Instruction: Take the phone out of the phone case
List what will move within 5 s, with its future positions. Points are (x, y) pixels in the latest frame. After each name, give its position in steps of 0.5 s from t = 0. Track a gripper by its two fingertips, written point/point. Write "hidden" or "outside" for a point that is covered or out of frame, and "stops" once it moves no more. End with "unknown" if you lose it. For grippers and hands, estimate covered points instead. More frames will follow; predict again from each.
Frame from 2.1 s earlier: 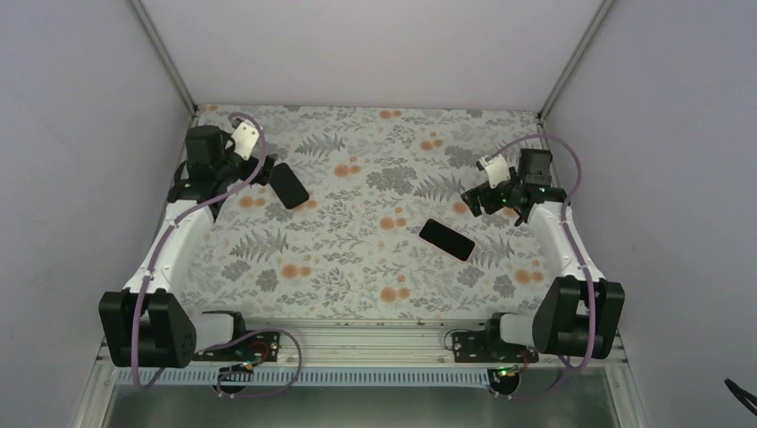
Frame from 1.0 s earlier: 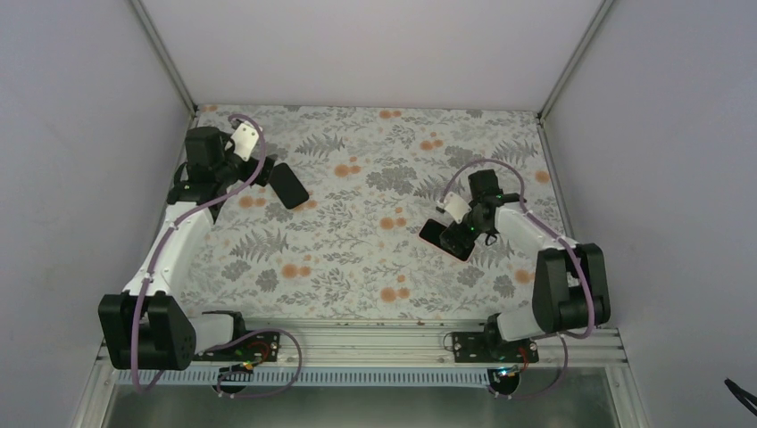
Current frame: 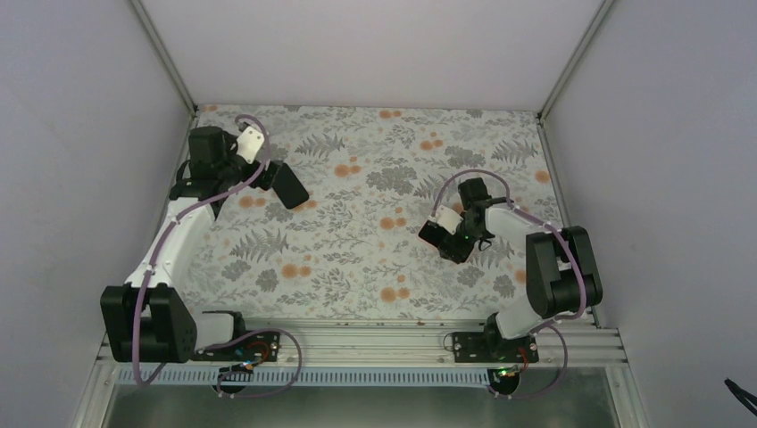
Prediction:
black phone: (446, 240) (446, 240) (426, 210) (401, 201) (388, 196) (384, 194) (380, 186) (381, 175) (386, 192) (385, 200) (384, 202)
pink phone case: (446, 240) (446, 240) (426, 210) (401, 201) (388, 196) (384, 194) (380, 186) (381, 175) (386, 192) (385, 200) (384, 202)
robot's left gripper: (248, 142)/(281, 162) (298, 147)/(316, 173) (355, 179)/(361, 190) (371, 178)/(375, 179) (372, 181)/(375, 181) (375, 181)/(375, 180) (373, 174)/(373, 175) (373, 171)/(373, 173) (381, 187)/(381, 189) (379, 190)/(379, 193) (381, 194)/(381, 197)
robot's right gripper: (444, 257)/(459, 234) (446, 254)/(460, 233) (426, 226)/(438, 202) (398, 212)/(411, 186) (390, 202)/(403, 176) (383, 204)/(396, 177) (408, 193)/(427, 159) (419, 204)/(431, 173) (414, 208)/(424, 179) stops

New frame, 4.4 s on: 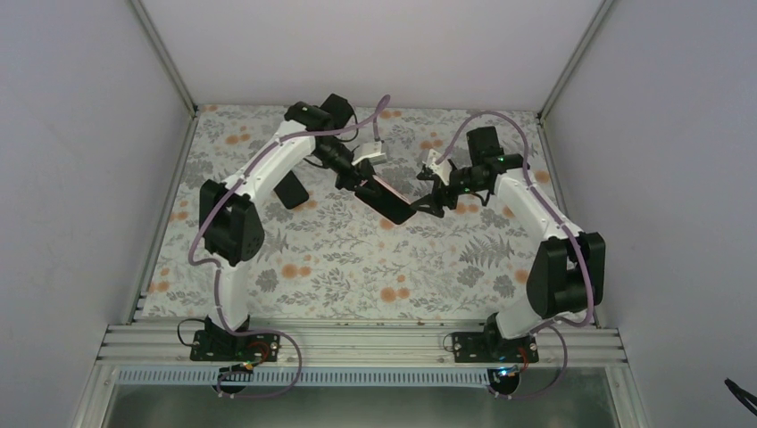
black phone: (386, 200) (384, 202) (383, 203) (383, 210) (382, 216) (382, 214) (382, 212) (383, 209) (383, 210) (384, 210) (396, 183)
pink phone case: (386, 200) (384, 202) (383, 203) (383, 210) (382, 216) (382, 214) (382, 212) (383, 209) (383, 210) (384, 210) (396, 183)
robot's left gripper: (380, 191)/(380, 193) (380, 193)/(380, 195) (379, 196)/(379, 198) (376, 208)/(376, 211) (378, 207)/(377, 210) (379, 205)/(378, 208) (378, 205)/(378, 207) (379, 201)/(378, 204) (381, 200)/(381, 203) (377, 201)/(376, 204) (384, 172)/(383, 178)
robot's right gripper: (413, 206)/(421, 178) (416, 208)/(423, 181) (421, 207)/(428, 180) (430, 200)/(438, 174) (418, 235)/(420, 203) (415, 232)/(417, 202) (415, 231)/(419, 201) (414, 224)/(420, 193) (413, 213)/(420, 183) (396, 219)/(397, 191) (389, 202)/(389, 200)

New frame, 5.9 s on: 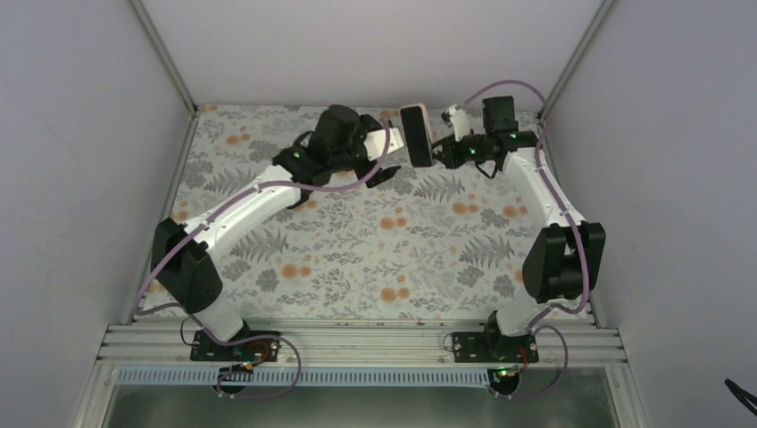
black phone: (416, 135) (408, 114) (407, 110) (405, 107) stops
pink phone case: (416, 135) (408, 114) (407, 110) (406, 107) stops
robot's left gripper: (383, 128)/(399, 167) (392, 108)/(421, 138) (387, 112)/(418, 138) (385, 115)/(414, 139) (384, 116)/(413, 141) (389, 118)/(416, 143) (389, 115)/(418, 141) (387, 116)/(416, 142) (381, 115)/(411, 139) (381, 112)/(408, 133) (386, 114)/(404, 128)
robot's right gripper: (428, 151)/(429, 150) (415, 130)/(417, 130) (413, 127)/(415, 127) (411, 127)/(413, 126) (409, 124)/(410, 124) stops

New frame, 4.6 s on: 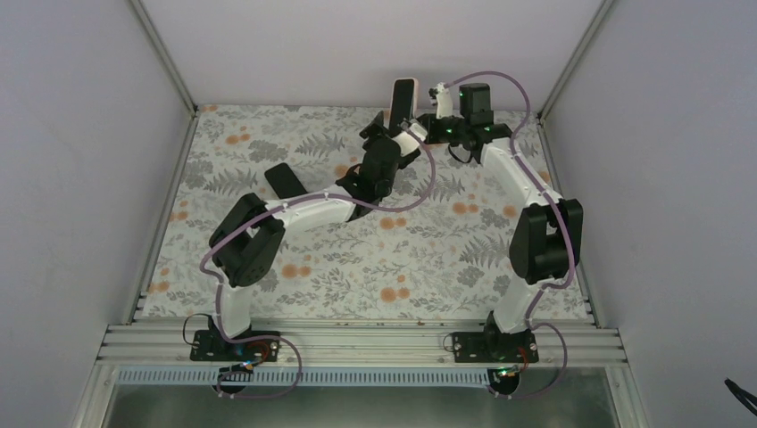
black phone: (402, 109) (405, 103) (407, 108) (394, 103) (359, 112) (356, 164) (364, 193) (367, 201) (369, 210) (374, 226) (374, 226)
pink phone case: (403, 109) (406, 103) (410, 108) (418, 107) (449, 123) (461, 167) (459, 211) (463, 214) stops
robot's left gripper: (380, 112)/(408, 133) (386, 115)/(404, 128) (395, 123)/(398, 125) (390, 121)/(392, 123) (352, 117)/(354, 118) (339, 186)/(340, 187) (355, 203)/(355, 204) (358, 211)/(358, 213) (362, 211)/(361, 231) (381, 221)/(375, 253) (383, 230)/(374, 267)
robot's right gripper: (406, 127)/(408, 127) (406, 123)/(407, 123) (406, 124)/(407, 124) (409, 123)/(411, 123) (457, 131)/(459, 130) (466, 191)/(468, 191) (469, 223)/(470, 223) (473, 224)/(476, 225) (481, 217)/(488, 218) (492, 196)/(501, 196) (475, 182)/(486, 179)

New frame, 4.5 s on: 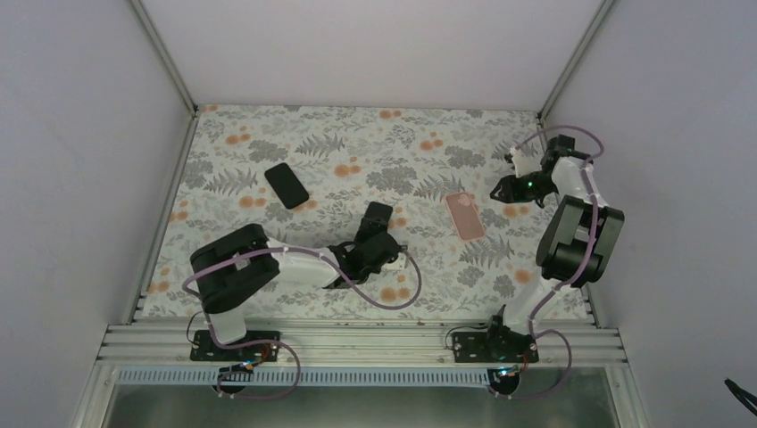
black phone: (374, 226) (374, 226) (374, 227) (374, 227) (374, 227) (374, 227) (375, 228) (383, 231) (393, 234) stops
black phone: (287, 186) (287, 186) (287, 186) (287, 186) (287, 186) (289, 187) (305, 201) (342, 230) (351, 245) stops
robot's left gripper: (381, 221)/(375, 252) (383, 231)/(375, 268) (278, 138)/(292, 156) (262, 166)/(262, 166) (269, 163)/(269, 163) (269, 166)/(269, 166) (280, 191)/(280, 191) (321, 218)/(321, 218) (298, 214)/(314, 236) (307, 194)/(309, 196) (329, 212)/(329, 212)
robot's right gripper: (492, 196)/(501, 196) (476, 183)/(487, 179) (416, 176)/(424, 170) (377, 186)/(377, 185) (376, 186)/(377, 185) (377, 188)/(378, 187) (380, 190)/(380, 189) (379, 200)/(386, 191) (372, 243)/(383, 219) (369, 261)/(369, 260) (369, 272)/(369, 271)

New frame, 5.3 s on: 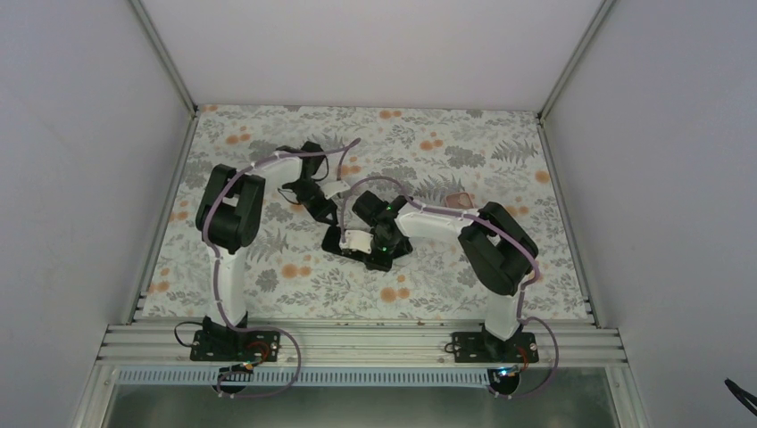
robot's left gripper: (336, 224)/(336, 224) (328, 243)/(328, 243) (309, 256)/(309, 256) (316, 267)/(316, 267) (318, 266)/(318, 266) (311, 257)/(311, 257) (312, 260)/(312, 260) (328, 264)/(328, 264) (344, 266)/(344, 266) (335, 263)/(336, 276) (292, 189)/(308, 222)
robot's right gripper: (369, 268)/(370, 267) (371, 255)/(372, 254) (361, 241)/(361, 240) (358, 234)/(358, 233) (356, 232)/(356, 231) (364, 235)/(364, 234) (360, 229)/(361, 228) (360, 232)/(360, 231) (341, 230)/(341, 229) (344, 221)/(349, 211) (361, 240)/(369, 212)

